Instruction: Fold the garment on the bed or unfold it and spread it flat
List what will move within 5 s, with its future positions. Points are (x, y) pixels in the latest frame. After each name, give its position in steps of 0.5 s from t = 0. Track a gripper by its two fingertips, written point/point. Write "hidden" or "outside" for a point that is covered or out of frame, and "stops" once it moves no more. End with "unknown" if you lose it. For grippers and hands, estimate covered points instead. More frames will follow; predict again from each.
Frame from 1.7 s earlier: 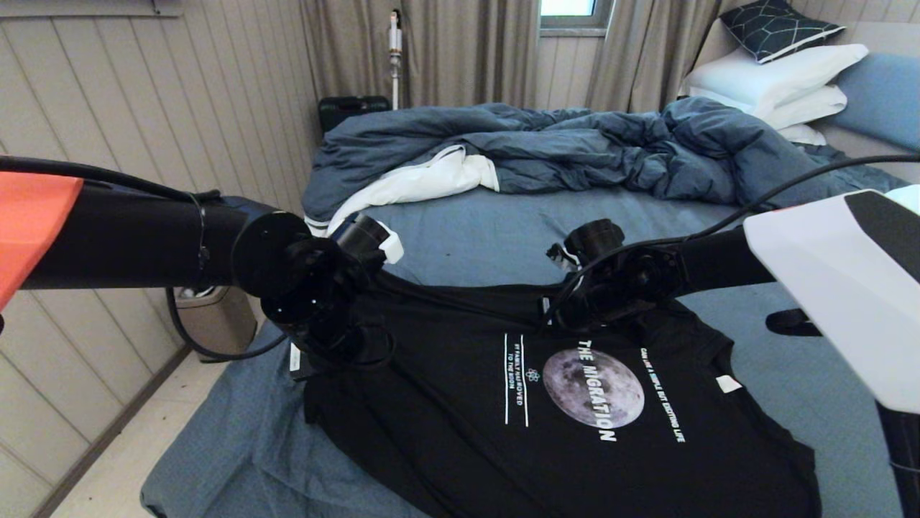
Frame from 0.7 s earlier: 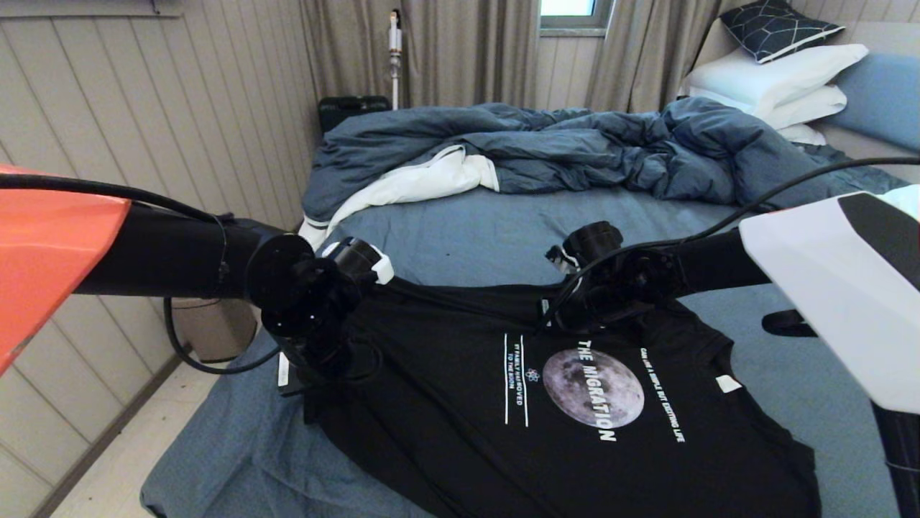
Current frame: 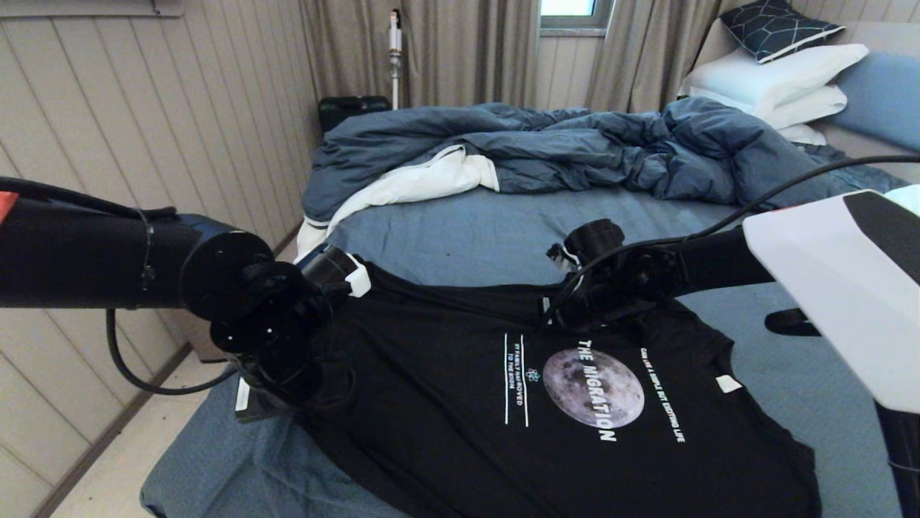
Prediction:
robot's left gripper: (304, 419)/(305, 418) (318, 513)/(321, 513) outside (218, 462)/(301, 459) (171, 393)/(263, 380) (295, 324)/(298, 323) (303, 330)/(305, 329) (305, 334)/(307, 334) (304, 342)/(306, 342) stops
robot's right gripper: (545, 329)/(546, 329) (545, 329)/(547, 329) (545, 329)/(547, 329) (545, 329)/(547, 329) (546, 328)/(547, 328) (582, 293)/(584, 294) (656, 278)/(658, 279) (636, 303)/(652, 307) (600, 309)/(639, 315) (609, 311)/(617, 312) (611, 298)/(612, 298)

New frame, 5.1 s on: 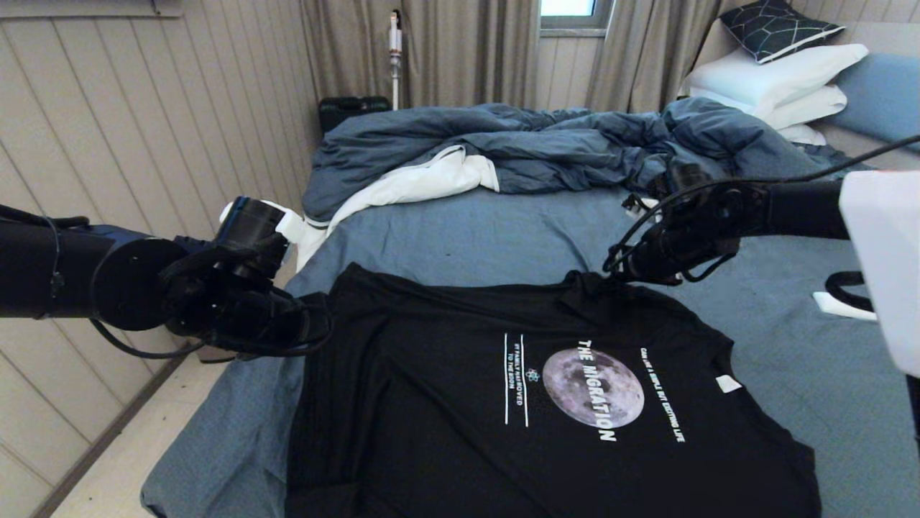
robot's left gripper: (310, 344)/(312, 344) (304, 330)/(306, 330) stops
robot's right gripper: (612, 283)/(614, 283) (626, 239)/(628, 239) (636, 247)/(638, 247) (636, 246)/(638, 246) (629, 238)/(648, 239) (618, 240)/(660, 243) (629, 275)/(634, 276) (632, 286)/(634, 286) (643, 300)/(644, 300) (628, 297)/(629, 297) (622, 263)/(624, 263)

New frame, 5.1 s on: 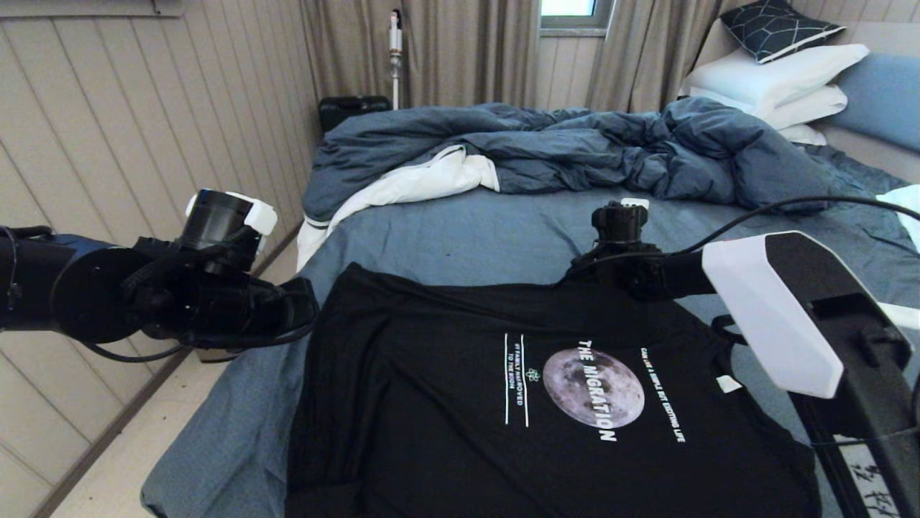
robot's right gripper: (625, 251)/(627, 252) (623, 217)/(624, 218) (637, 201)/(638, 201) (630, 229)/(632, 229) (626, 264)/(628, 265) (642, 262)/(643, 262) (644, 276)/(646, 276) (644, 268)/(646, 268) (643, 270)/(645, 270) (641, 267)/(643, 267) (639, 259)/(641, 260)

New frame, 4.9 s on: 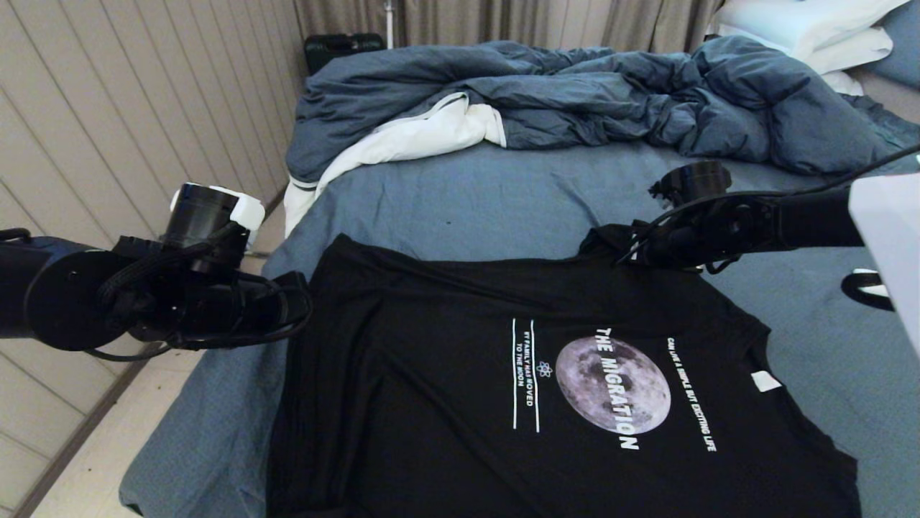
robot's right gripper: (639, 262)/(640, 262) (639, 243)/(642, 243) (626, 223)/(628, 224) (628, 219)/(630, 219) (631, 205)/(633, 205) (677, 167)/(679, 168) (742, 211)/(744, 211) (741, 288)/(743, 289) (740, 302)/(752, 306) (717, 303)/(761, 318) (708, 318)/(754, 334)

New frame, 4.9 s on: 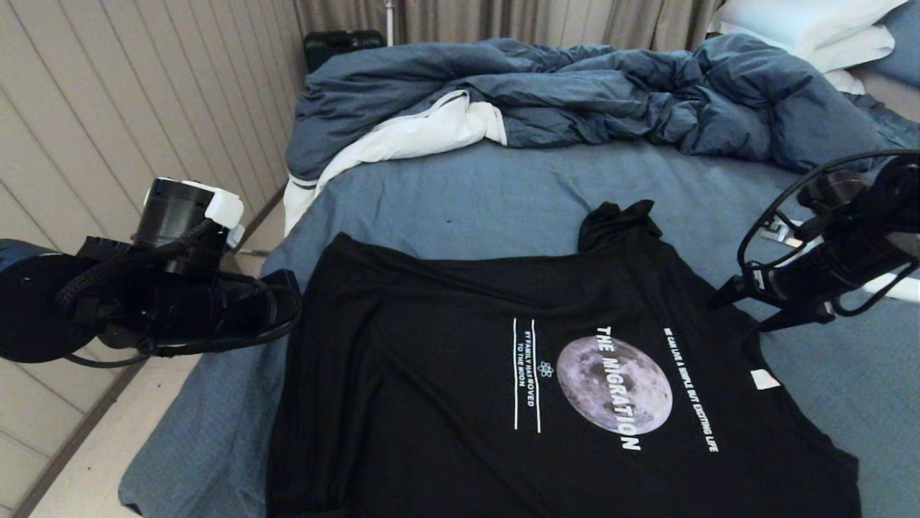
black T-shirt with moon print: (539, 390) (539, 390) (548, 387) stops
robot's left gripper: (294, 323)/(295, 323) (295, 326)/(296, 325) (295, 326)/(296, 325) (295, 326)/(296, 325) (294, 325)/(296, 325) (294, 324)/(295, 323) (277, 308)/(279, 307) (158, 339)/(160, 338) outside outside outside
robot's right gripper: (706, 313)/(759, 332) (726, 321)/(730, 322) (742, 286)/(744, 287) (745, 270)/(746, 271) (736, 279)/(743, 281) (724, 277)/(767, 291) (747, 242)/(807, 264) (824, 291)/(883, 309) (914, 398)/(917, 399) outside outside

